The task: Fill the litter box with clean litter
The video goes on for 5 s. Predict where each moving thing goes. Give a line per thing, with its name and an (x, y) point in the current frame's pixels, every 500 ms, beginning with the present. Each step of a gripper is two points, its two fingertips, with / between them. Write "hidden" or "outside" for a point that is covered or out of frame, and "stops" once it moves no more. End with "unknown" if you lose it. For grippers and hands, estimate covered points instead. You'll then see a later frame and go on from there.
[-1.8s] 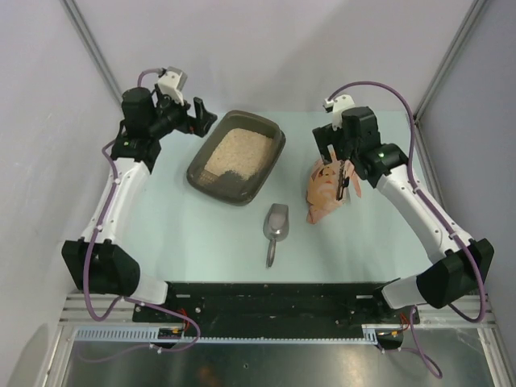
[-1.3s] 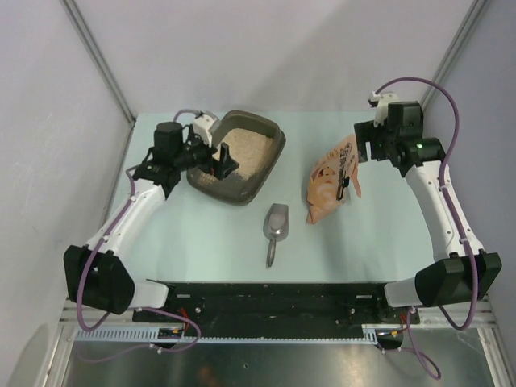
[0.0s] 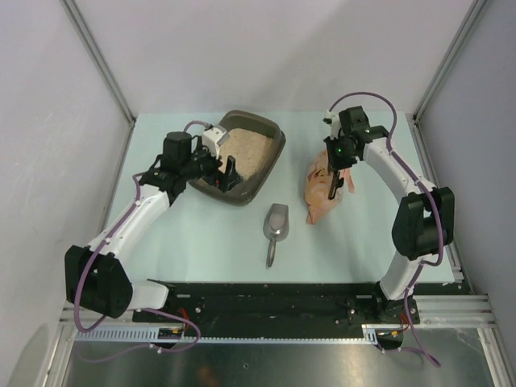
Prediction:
orange cat litter bag: (327, 184) (320, 201) (314, 206) (309, 195) (304, 193) (305, 193) (304, 197) stops
black bag clip: (335, 182) (342, 193) (344, 193) (335, 176) (327, 169) (330, 167) (327, 173) stops
metal scoop: (275, 230) (272, 238) (270, 244) (271, 246) stops
robot's left gripper: (224, 165)/(243, 179) (225, 165)/(243, 179) (232, 169)/(249, 184) (238, 169)/(253, 186) (269, 152)/(278, 175) (285, 157)/(292, 178) (289, 178)/(289, 178) (285, 186)/(285, 186) stops
robot's right gripper: (329, 171)/(329, 170) (316, 186)/(316, 186) (322, 191)/(322, 191) (307, 185)/(307, 185) (308, 169)/(319, 144) (337, 162)/(353, 143) (335, 173)/(341, 159) (323, 185)/(323, 171) (326, 183)/(326, 173) (325, 182)/(325, 174) (326, 179)/(326, 174)

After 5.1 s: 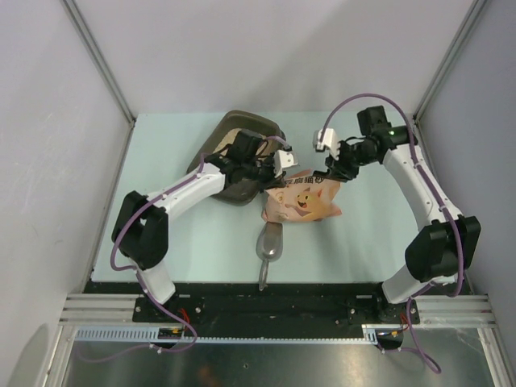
black bag clip: (328, 175) (339, 170) (369, 183) (368, 214) (368, 219) (368, 219) (334, 199) (324, 188) (316, 184) (312, 183) (310, 182)
robot's left gripper: (285, 185)/(285, 185) (285, 185)/(285, 185) (285, 185)/(285, 185) (285, 186)/(285, 186) (285, 186)/(285, 186) (285, 186)/(285, 186) (296, 156)/(300, 180) (309, 166)/(309, 188) (307, 174)/(308, 186) (306, 184)/(306, 184) (305, 185)/(305, 185)
robot's right gripper: (330, 176)/(331, 171) (341, 171)/(342, 166) (370, 177)/(373, 176) (369, 208)/(373, 209) (369, 214)/(373, 216) (368, 215)/(372, 217) (341, 196)/(344, 193) (321, 196)/(323, 191) (313, 187)/(314, 182) (313, 185)/(314, 180) (312, 190)/(316, 174)

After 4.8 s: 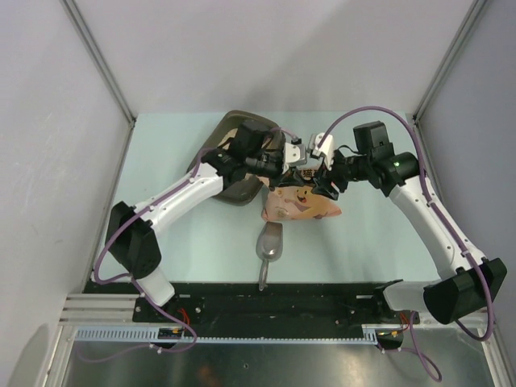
black bag clip: (310, 182) (308, 181) (306, 180) (305, 180) (306, 181) (318, 177) (354, 206) (364, 222) stops
robot's left gripper: (305, 184)/(305, 184) (303, 184)/(303, 184) (302, 183)/(302, 183) (299, 182)/(299, 182) (299, 177)/(299, 186) (288, 164)/(291, 187) (278, 158)/(288, 179) (273, 157)/(285, 178) (249, 157)/(266, 167) (254, 174)/(269, 170) (274, 170)/(276, 169)
robot's right gripper: (311, 191)/(316, 174) (311, 187)/(314, 173) (310, 187)/(315, 168) (307, 192)/(310, 174) (305, 183)/(305, 181) (316, 175)/(317, 174) (369, 194)/(370, 194) (361, 218)/(370, 219) (346, 191)/(359, 186) (319, 169)/(330, 166) (318, 169)/(330, 164)

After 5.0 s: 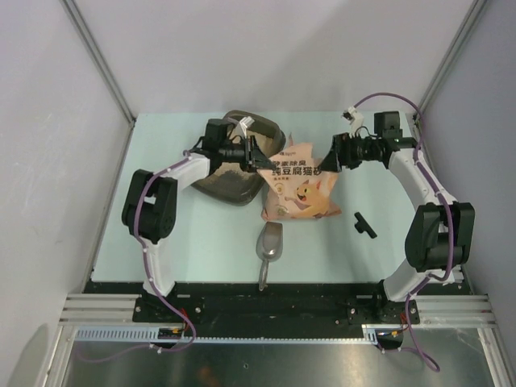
robot's left gripper: (275, 169)/(276, 168) (281, 162)/(282, 162) (265, 152)/(271, 156) (258, 141)/(268, 158) (261, 134)/(269, 160) (273, 131)/(278, 161) (284, 164)/(284, 165) (289, 164)/(289, 164) (287, 169)/(287, 169) (286, 167)/(286, 167) (290, 153)/(290, 153)
robot's right gripper: (318, 168)/(330, 164) (308, 153)/(319, 146) (297, 155)/(297, 155) (280, 167)/(280, 167) (284, 168)/(284, 168) (285, 165)/(285, 165) (289, 166)/(289, 166) (318, 144)/(334, 133) (318, 172)/(332, 164) (331, 180)/(331, 180) (343, 164)/(343, 164)

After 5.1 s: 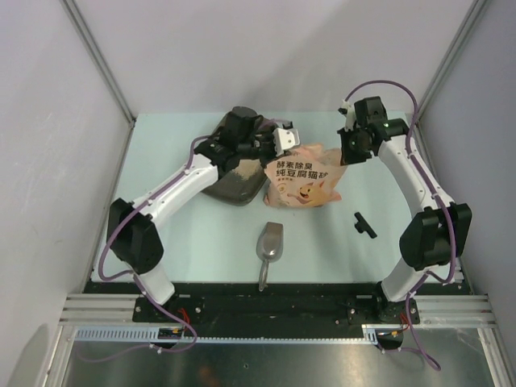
orange cat litter bag: (303, 177) (303, 170) (302, 163) stops
metal scoop: (268, 249) (268, 249) (268, 249) (272, 251) (280, 256) (288, 262) (289, 258) (292, 149) (293, 80) (293, 78) (287, 76)
robot's left gripper: (290, 152)/(290, 152) (273, 146)/(281, 170) (264, 211)/(269, 238) (264, 245)/(279, 265) (262, 259)/(279, 273) (274, 271)/(278, 274) (275, 269)/(275, 269) (281, 165)/(281, 165) (288, 104)/(288, 104) (287, 106)/(287, 106) (282, 102)/(283, 104)
robot's right gripper: (343, 164)/(343, 164) (343, 154)/(344, 154) (337, 137)/(354, 135) (349, 139)/(374, 134) (361, 144)/(387, 140) (366, 146)/(392, 142) (373, 140)/(399, 137) (372, 119)/(394, 117) (302, 133)/(309, 122) (275, 133)/(279, 120) (269, 126)/(270, 125)

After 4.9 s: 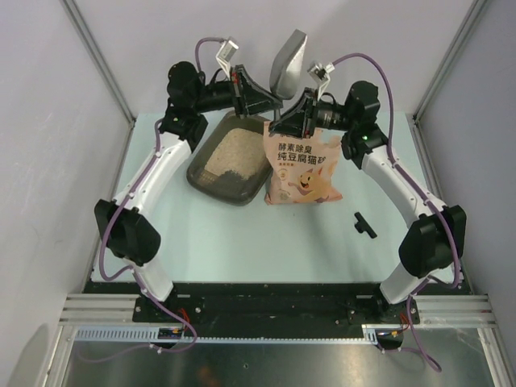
metal scoop: (286, 74) (297, 87) (265, 142) (263, 140) (261, 133) (263, 119) (263, 114) (261, 100) (257, 69) (254, 75) (254, 77)
robot's left gripper: (283, 104)/(283, 104) (252, 97)/(259, 107) (229, 90)/(244, 105) (231, 116)/(246, 125) (246, 130)/(250, 132) (250, 121)/(250, 121) (246, 117)/(246, 117) (245, 102)/(245, 102) (240, 78)/(240, 78) (240, 84)/(240, 84) (239, 86)/(239, 86)
robot's right gripper: (270, 126)/(270, 124) (297, 132)/(299, 129) (305, 157)/(306, 153) (311, 146)/(312, 142) (306, 135)/(306, 131) (315, 123)/(331, 102) (310, 116)/(318, 117) (306, 117)/(313, 115) (264, 72)/(279, 62) (274, 58)/(287, 54) (262, 68)/(268, 65)

